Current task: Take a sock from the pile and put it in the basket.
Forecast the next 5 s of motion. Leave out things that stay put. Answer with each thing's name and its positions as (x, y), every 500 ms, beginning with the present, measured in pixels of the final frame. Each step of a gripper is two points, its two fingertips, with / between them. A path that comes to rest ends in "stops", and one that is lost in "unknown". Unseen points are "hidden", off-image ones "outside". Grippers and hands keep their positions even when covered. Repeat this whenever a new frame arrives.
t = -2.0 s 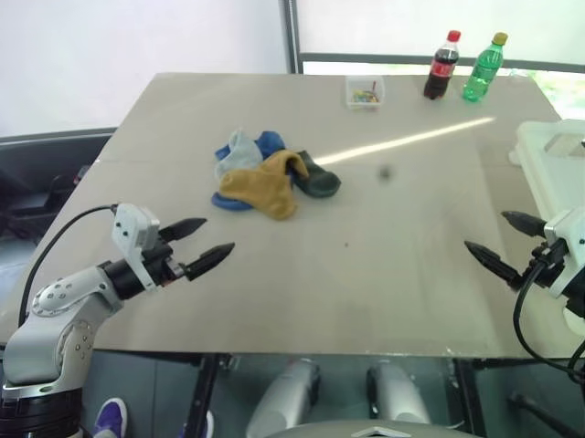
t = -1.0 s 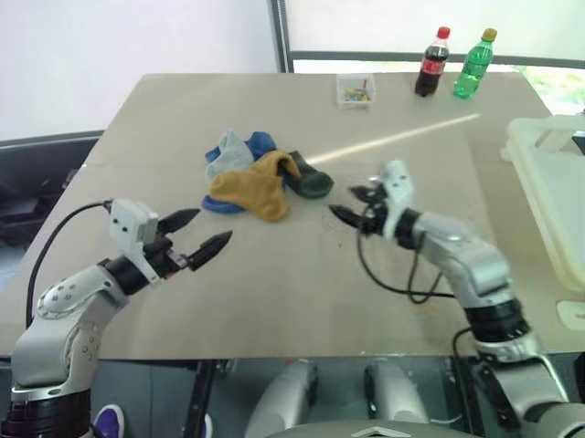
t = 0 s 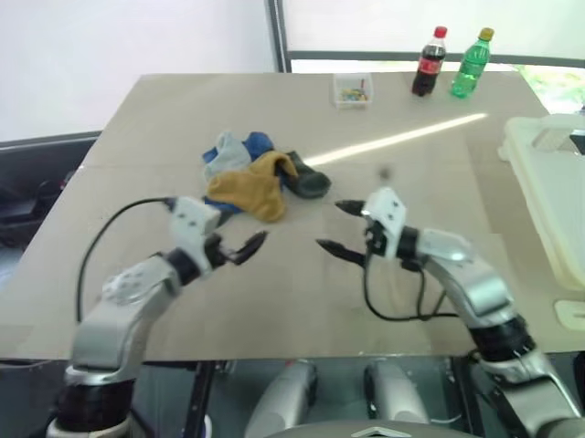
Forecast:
mustard yellow sock: (247, 194) (247, 194) (250, 194) (254, 193) (255, 192) (256, 192) (258, 193) (275, 213) (326, 245) (360, 252) (367, 254)
left gripper: (234, 211)/(269, 232) (256, 204)/(298, 218) (259, 201)/(295, 211) (263, 201)/(291, 208) (260, 200)/(295, 211) (272, 202)/(291, 208) (277, 210)/(287, 214) (300, 236)/(304, 241) (354, 259)/(356, 263) (390, 262)/(392, 266) (357, 239)/(374, 253)
right gripper: (335, 203)/(315, 240) (379, 207)/(359, 252) (393, 201)/(370, 245) (401, 196)/(376, 240) (403, 194)/(376, 238) (400, 197)/(374, 241) (400, 199)/(375, 243) (403, 202)/(377, 246) (423, 215)/(395, 259) (455, 243)/(427, 287) (459, 247)/(430, 289)

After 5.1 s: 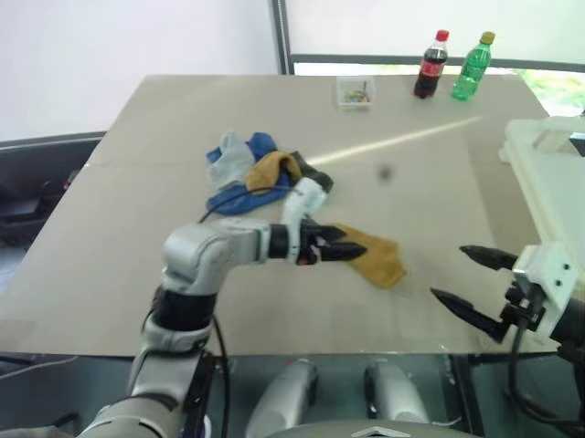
mustard yellow sock: (367, 255) (370, 255) (373, 260) (378, 267) stops
light grey sock: (231, 162) (243, 158) (238, 159) stops
left gripper: (347, 234)/(367, 250) (329, 212)/(351, 226) (331, 228)/(342, 237) (333, 248)/(336, 253) (319, 244)/(341, 259) (314, 245)/(340, 262) (292, 209)/(321, 227) (300, 163)/(330, 180) (287, 160)/(323, 174) (282, 165)/(307, 171) (277, 163)/(297, 173)
right gripper: (459, 247)/(430, 288) (406, 256)/(382, 276) (410, 259)/(397, 274) (415, 258)/(408, 276) (415, 250)/(403, 279) (416, 240)/(402, 272) (427, 208)/(403, 241) (430, 192)/(399, 223) (433, 192)/(400, 224) (436, 191)/(403, 225) (438, 190)/(404, 224)

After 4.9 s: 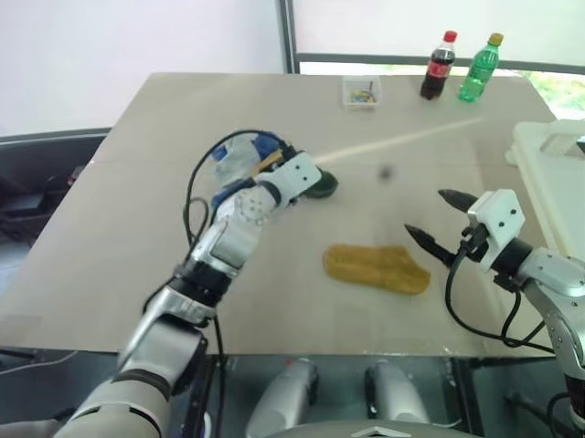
mustard yellow sock: (277, 168) (274, 168) (277, 168) (277, 169) (276, 169) (273, 173) (288, 214) (296, 214) (279, 214) (313, 227) (365, 222)
blue sock: (250, 193) (247, 194) (248, 194) (249, 194) (251, 194) (252, 195) (247, 215) (256, 205) (244, 193) (252, 193) (252, 193)
left gripper: (277, 164)/(295, 173) (279, 159)/(304, 171) (268, 164)/(281, 169) (263, 168)/(273, 172) (259, 171)/(266, 175) (250, 181)/(256, 184) (273, 237)/(277, 242) (278, 232)/(283, 236) (267, 239)/(271, 243) (293, 245)/(297, 249) (341, 238)/(345, 242)
right gripper: (438, 191)/(404, 224) (437, 189)/(403, 223) (436, 190)/(402, 224) (435, 191)/(402, 226) (434, 193)/(401, 227) (432, 194)/(400, 230) (426, 197)/(396, 233) (426, 203)/(396, 238) (426, 203)/(395, 238) (421, 204)/(392, 240) (395, 206)/(369, 237)

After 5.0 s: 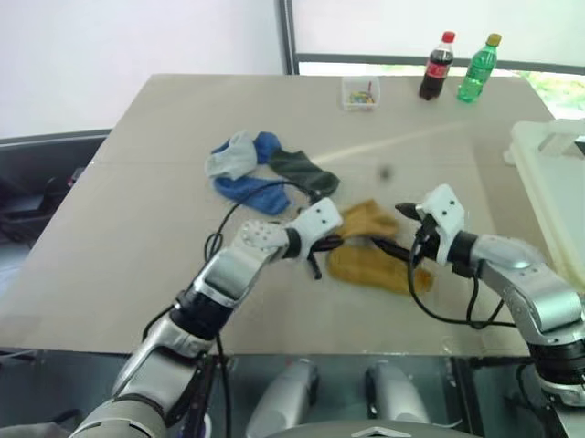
mustard yellow sock: (365, 222) (372, 218) (376, 214) (379, 210) (367, 250) (377, 260) (380, 265) (375, 265) (375, 265) (375, 264) (381, 264)
left gripper: (341, 238)/(345, 242) (346, 229)/(349, 233) (348, 220)/(351, 224) (351, 212)/(353, 215) (328, 242)/(331, 245) (339, 255)/(342, 259) (340, 260)/(346, 268) (314, 249)/(331, 267) (316, 254)/(333, 268) (324, 254)/(339, 267) (357, 255)/(368, 269)
right gripper: (395, 206)/(369, 237) (398, 208)/(380, 230) (402, 211)/(390, 224) (405, 214)/(401, 217) (395, 261)/(390, 265) (405, 266)/(400, 270) (418, 266)/(408, 275) (424, 252)/(412, 266) (387, 259)/(383, 263) (384, 267)/(381, 272) (382, 267)/(380, 271)

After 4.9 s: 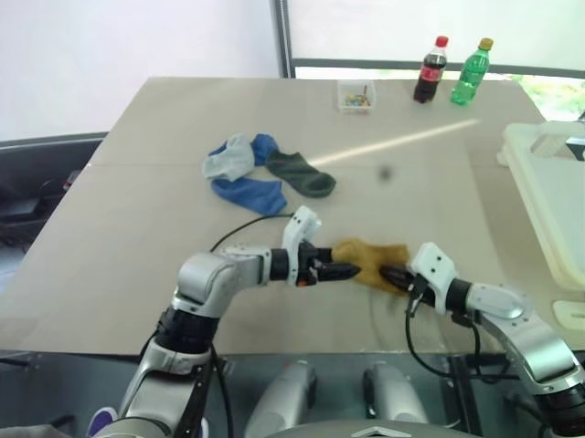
mustard yellow sock: (380, 268) (390, 269) (398, 274) (400, 276) (398, 276) (399, 276) (399, 277) (411, 249) (520, 149) (560, 129) (551, 150)
mustard yellow sock: (378, 264) (389, 264) (398, 271) (400, 273) (398, 273) (399, 274) (399, 275) (411, 247) (520, 148) (560, 128) (551, 149)
left gripper: (350, 255)/(361, 269) (383, 251)/(397, 268) (405, 257)/(418, 275) (409, 258)/(426, 281) (389, 261)/(401, 283) (360, 249)/(371, 276) (342, 240)/(354, 268) (349, 233)/(363, 263) (363, 206)/(381, 232) (375, 183)/(396, 210) (380, 179)/(401, 206)
right gripper: (382, 266)/(379, 271) (384, 268)/(381, 273) (388, 273)/(385, 278) (403, 279)/(399, 284) (434, 244)/(428, 251) (421, 248)/(397, 266) (405, 267)/(388, 276) (412, 241)/(405, 245) (526, 151)/(521, 156) (565, 126)/(560, 134) (562, 144)/(539, 151)

